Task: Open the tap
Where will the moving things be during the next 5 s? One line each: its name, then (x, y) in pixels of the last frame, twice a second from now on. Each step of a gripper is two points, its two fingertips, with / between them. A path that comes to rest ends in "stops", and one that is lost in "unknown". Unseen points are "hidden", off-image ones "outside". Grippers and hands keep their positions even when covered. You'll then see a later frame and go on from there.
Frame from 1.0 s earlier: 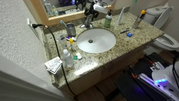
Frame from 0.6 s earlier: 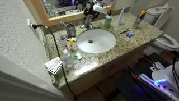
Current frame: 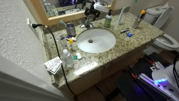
gripper: (93, 21)/(86, 20) (94, 22)/(86, 21) (92, 20)/(88, 20) (91, 20)/(89, 20) (91, 19)/(89, 18) (92, 8)/(90, 7) (96, 15)/(90, 15) (95, 18)/(88, 19) (94, 18)/(87, 19) (92, 20)/(89, 20) (91, 20)/(89, 20)

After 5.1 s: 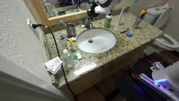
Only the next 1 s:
gripper: (91, 19)/(89, 19) (90, 16)/(88, 15) (95, 10)/(90, 8)

